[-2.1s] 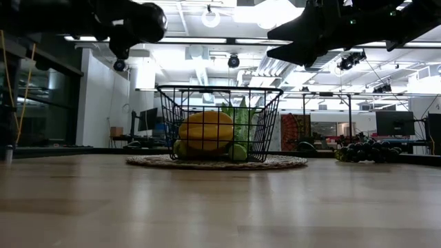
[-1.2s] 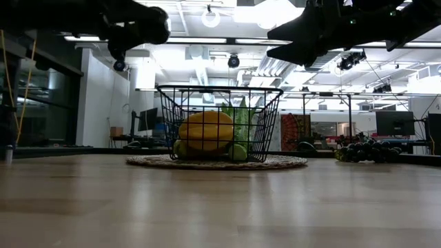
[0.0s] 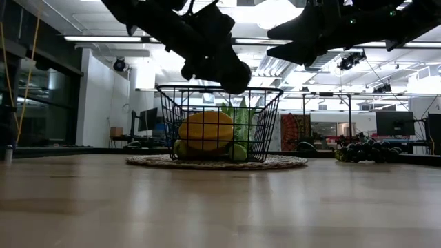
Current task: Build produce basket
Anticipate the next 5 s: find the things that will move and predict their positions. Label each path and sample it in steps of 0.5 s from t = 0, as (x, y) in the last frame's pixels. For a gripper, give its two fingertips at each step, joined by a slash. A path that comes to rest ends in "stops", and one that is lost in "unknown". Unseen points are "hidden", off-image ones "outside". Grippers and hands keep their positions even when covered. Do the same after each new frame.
dark round eggplant: (233, 76) (232, 79) (239, 96) (249, 117) (252, 125) stops
bunch of dark grapes: (367, 152) (367, 152) (367, 152) (367, 152) (367, 152) (367, 152) (367, 152) (368, 152) (367, 149) (331, 118) (302, 80)
robot's left gripper: (234, 82)/(246, 75) (232, 83)/(246, 77) (229, 84)/(247, 77) (204, 70)/(220, 68) (165, 26)/(160, 3) (160, 23)/outside (160, 23)/outside (160, 24)/outside stops
robot's right gripper: (268, 36)/(267, 53) (268, 36)/(267, 53) (268, 36)/(267, 53) (269, 38)/(268, 55) (269, 38)/(268, 55) (289, 95)/(310, 96) (329, 150)/(347, 141) (339, 161)/(349, 153) (351, 156)/(351, 155) (301, 102)/(301, 102) (292, 54)/(292, 54)

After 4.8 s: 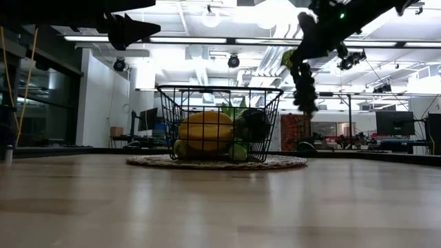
bunch of dark grapes: (302, 81) (302, 79) (281, 69) (264, 68) (255, 87) (255, 96) stops
robot's left gripper: (160, 27)/(155, 3) (160, 27)/(155, 3) (160, 27)/(155, 2) (160, 27)/(156, 4) (160, 27)/(157, 4) (160, 28)/(157, 5) (160, 28)/(157, 5) (160, 28)/(157, 5) (145, 38)/(139, 21) (121, 53)/(119, 49) (115, 58)/(115, 58)
robot's right gripper: (291, 60)/(292, 60) (292, 53)/(292, 53) (290, 49)/(290, 49) (251, 28)/(251, 28) (248, 69)/(248, 69) (247, 79)/(248, 80) (235, 45)/(243, 52) (235, 38)/(243, 45) (256, 26)/(260, 36) (256, 25)/(260, 35) (302, 50)/(303, 60)

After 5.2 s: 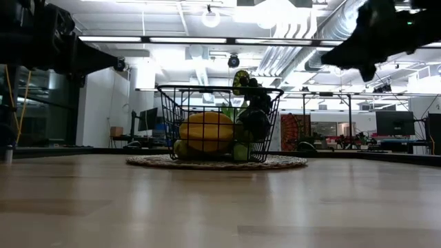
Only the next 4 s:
robot's right gripper: (321, 60)/(321, 62) (343, 54)/(343, 54) (344, 68)/(344, 68) stops

